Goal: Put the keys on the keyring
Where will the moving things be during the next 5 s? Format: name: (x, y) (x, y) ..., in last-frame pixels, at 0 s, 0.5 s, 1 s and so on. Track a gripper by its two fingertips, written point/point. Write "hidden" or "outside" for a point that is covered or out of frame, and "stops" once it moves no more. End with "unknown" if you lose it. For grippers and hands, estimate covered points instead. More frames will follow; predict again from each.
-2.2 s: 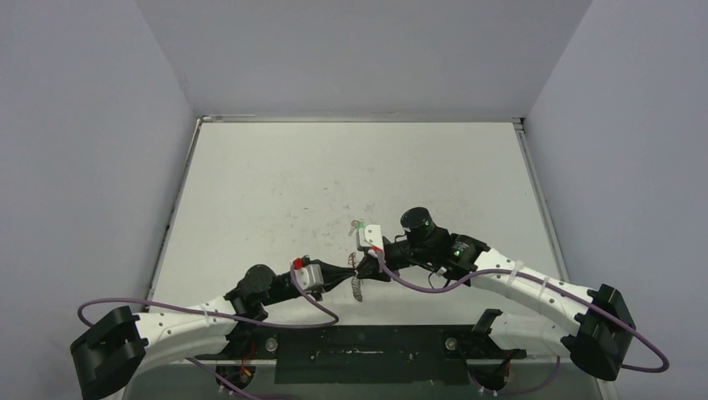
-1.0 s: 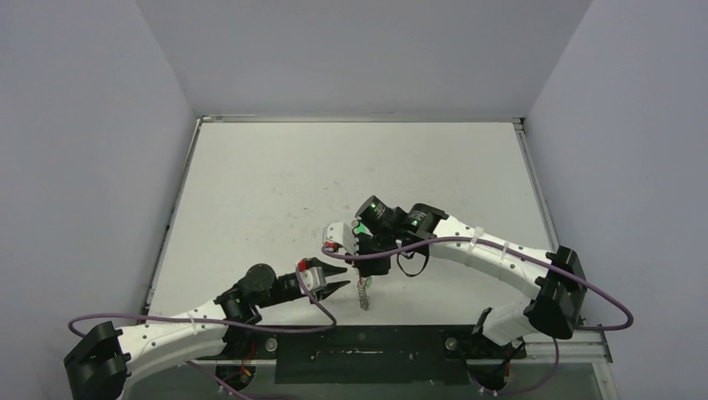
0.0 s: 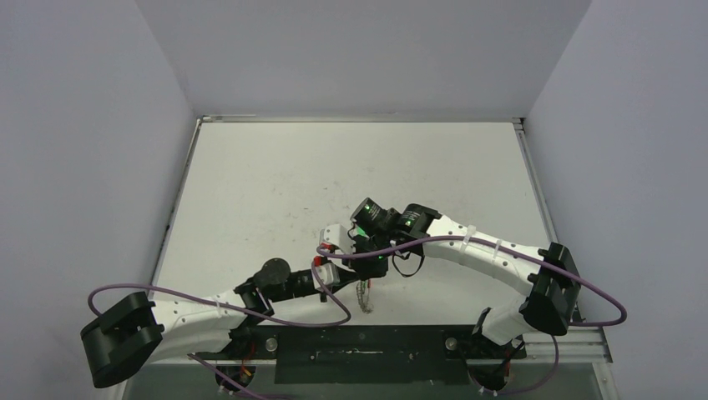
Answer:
large metal keyring with red grip: (363, 286) (360, 281) (358, 275) (357, 272) (359, 276) (362, 277) (359, 279) (362, 278) (358, 278) (357, 282) (358, 285)
robot's left gripper: (361, 276)/(361, 276) (361, 274)/(361, 274) (360, 271)/(360, 271) (359, 270)/(359, 270) (359, 270)/(359, 270) (355, 265)/(357, 273) (347, 266)/(351, 276) (352, 271)/(354, 279) (356, 274)/(357, 279) stops
robot's right gripper: (360, 278)/(360, 278) (360, 281)/(361, 269) (368, 274)/(368, 258) (361, 270)/(360, 263) (360, 270)/(360, 270) (364, 269)/(364, 269) (362, 270)/(362, 270) (361, 274)/(361, 274) stops

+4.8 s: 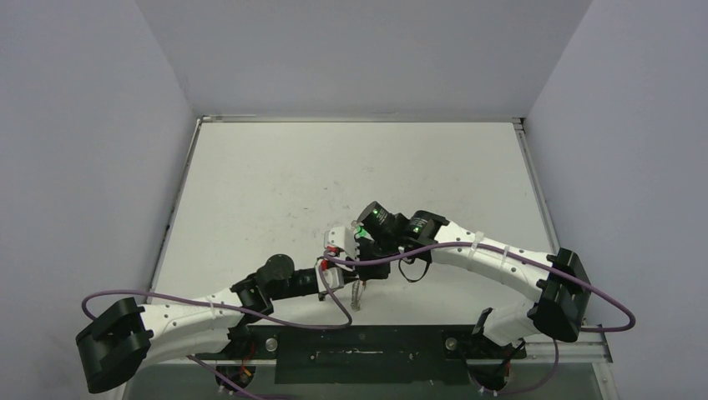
robot's left gripper: (360, 276)/(360, 277) (360, 275)/(360, 275) (357, 273)/(357, 273) (356, 271)/(356, 271) (356, 270)/(356, 270) (354, 266)/(356, 272) (348, 267)/(351, 274) (354, 272)/(356, 277) (357, 276)/(357, 276) (357, 274)/(357, 274) (355, 269)/(355, 269)
robot's right gripper: (360, 278)/(360, 278) (358, 281)/(358, 267) (366, 273)/(366, 261) (360, 272)/(359, 265) (356, 271)/(356, 268) (357, 270)/(357, 270) (358, 274)/(358, 274) (356, 275)/(356, 275) (356, 276)/(356, 276) (355, 278)/(356, 268) (366, 264)/(369, 242)

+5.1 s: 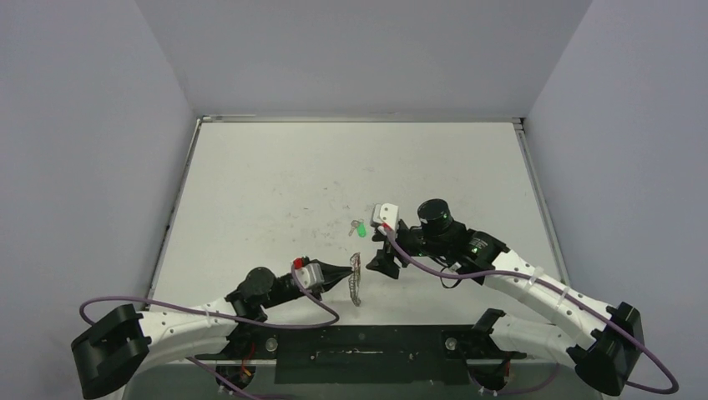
large metal keyring with red grip: (355, 278) (343, 270) (338, 271) (348, 264) (359, 268) stops
robot's left gripper: (354, 270)/(354, 270) (343, 268)/(343, 268) (336, 270)/(336, 270) (355, 272)/(355, 272) (362, 253)/(370, 274) (336, 242)/(357, 263) (317, 260)/(337, 265) (323, 263)/(338, 265) (329, 267)/(340, 268) (325, 269)/(340, 270) (329, 254)/(344, 256)
robot's right gripper: (366, 264)/(371, 241) (373, 253)/(389, 221) (389, 225)/(418, 208) (391, 228)/(420, 213) (391, 233)/(420, 219) (385, 241)/(414, 233) (377, 259)/(400, 253) (371, 262)/(387, 259) (370, 256)/(374, 255) (366, 246)/(380, 242) (386, 272)/(387, 271)

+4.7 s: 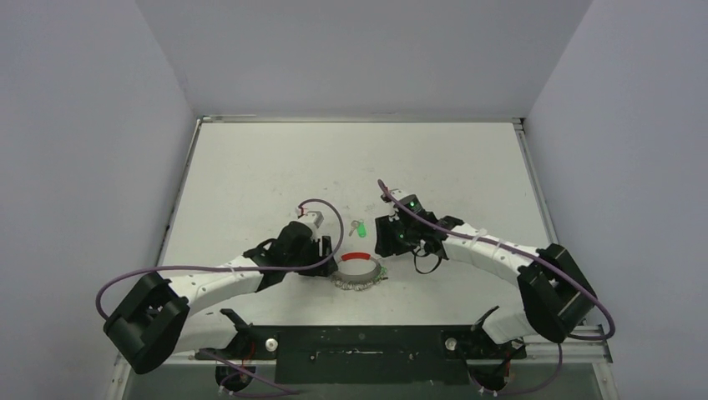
robot's left gripper: (322, 265)/(337, 266) (336, 253)/(349, 255) (334, 262)/(342, 263) (329, 263)/(338, 264) (331, 268)/(335, 268) (337, 274)/(340, 274) (328, 269)/(338, 270) (320, 267)/(330, 268) (315, 261)/(323, 263) stops
robot's right gripper: (377, 251)/(387, 248) (377, 285)/(378, 284) (372, 269)/(373, 269) (377, 259)/(382, 258) (365, 269)/(369, 268) (363, 262)/(368, 260) (360, 266)/(377, 256) (343, 268)/(356, 262) (343, 271)/(346, 270) (341, 274)/(345, 272) (340, 277)/(348, 274)

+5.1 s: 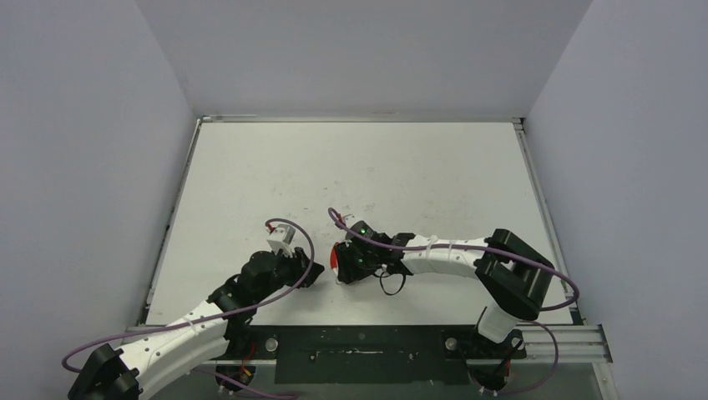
large metal keyring with red grip: (347, 261) (348, 261) (348, 261) (348, 261) (349, 261) (350, 261) (352, 261) (357, 260) (362, 260) stops
robot's left gripper: (316, 265)/(323, 266) (316, 264)/(323, 266) (331, 271)/(335, 273) (332, 273)/(338, 275) (331, 275)/(335, 276) (334, 275)/(337, 276) (335, 273)/(341, 274) (341, 274)/(347, 275) (349, 273)/(355, 274) (312, 260)/(324, 259) (296, 267)/(309, 265)
robot's right gripper: (340, 279)/(348, 275) (341, 280)/(348, 277) (343, 280)/(348, 278) (343, 280)/(349, 278) (343, 279)/(347, 278) (345, 280)/(351, 279) (351, 281)/(354, 280) (371, 277)/(373, 276) (368, 271)/(380, 265) (357, 286)/(367, 277) (359, 282)/(365, 277)

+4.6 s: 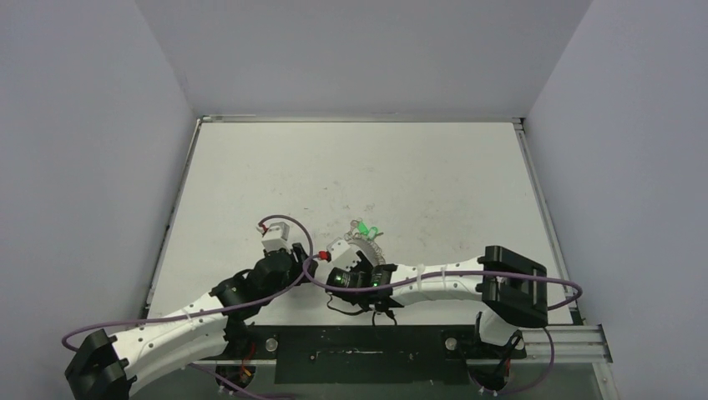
robot's left gripper: (304, 264)/(316, 262) (295, 267)/(309, 266) (295, 267)/(309, 266) (304, 265)/(317, 266) (318, 263)/(329, 267) (329, 269)/(338, 273) (356, 269)/(363, 273) (367, 276)/(374, 280) (371, 279)/(377, 282) (362, 272)/(369, 275) (336, 270)/(344, 272)
robot's right gripper: (355, 285)/(365, 276) (360, 281)/(363, 278) (364, 281)/(364, 281) (367, 280)/(367, 280) (364, 283)/(364, 283) (373, 282)/(379, 281) (384, 284)/(386, 284) (376, 280)/(376, 280) (374, 278)/(375, 278) (381, 288)/(390, 284) (362, 293)/(369, 286)

